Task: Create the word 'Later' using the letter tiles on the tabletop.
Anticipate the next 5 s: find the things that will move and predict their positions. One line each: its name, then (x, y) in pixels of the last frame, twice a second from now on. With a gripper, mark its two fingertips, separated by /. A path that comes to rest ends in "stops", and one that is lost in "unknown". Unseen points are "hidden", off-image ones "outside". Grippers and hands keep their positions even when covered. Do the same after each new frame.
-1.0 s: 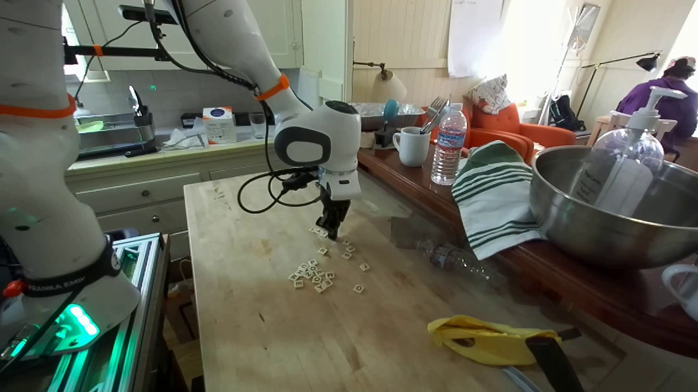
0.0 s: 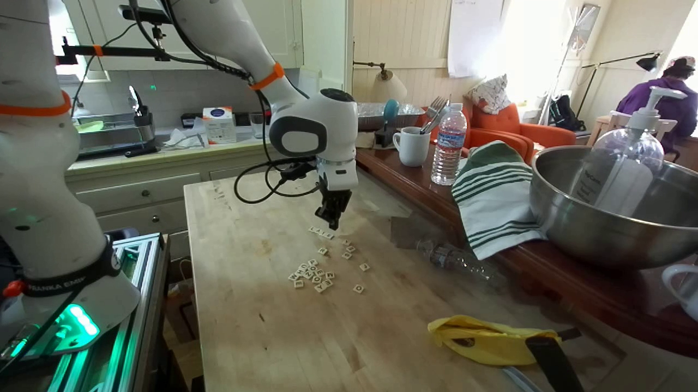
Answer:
cream letter tile: (323, 250) (323, 250) (323, 250) (323, 251) (324, 251) (325, 251) (326, 249) (329, 245) (332, 241) stops
gripper: (334, 228)/(334, 228) (325, 236)/(325, 236) (327, 246)/(327, 246) (326, 248)/(326, 248) (325, 251)/(325, 251) (329, 250)/(329, 250) (332, 248)/(332, 248) (335, 245)/(335, 245) (337, 242)/(337, 242) stops

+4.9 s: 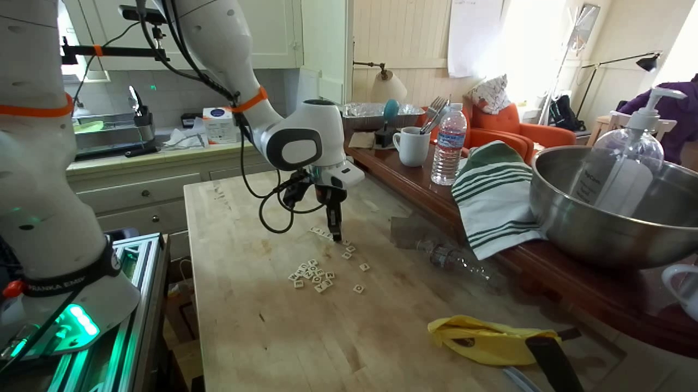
cream letter tile: (346, 242) (346, 242) (346, 242) (346, 242) (349, 245) (353, 249) (357, 253) stops
cream letter tile: (350, 248) (350, 248) (350, 248) (350, 248) (350, 250) (351, 252) (351, 254) (351, 259) (350, 264) stops
gripper: (338, 239)/(338, 239) (338, 239)/(338, 239) (342, 234)/(342, 233) (346, 235)/(346, 235) (350, 239)/(350, 239) (351, 242)/(351, 241) (354, 249)/(354, 249) (354, 265)/(354, 265) (350, 241)/(350, 241) (330, 221)/(328, 218) (327, 216)/(313, 207)

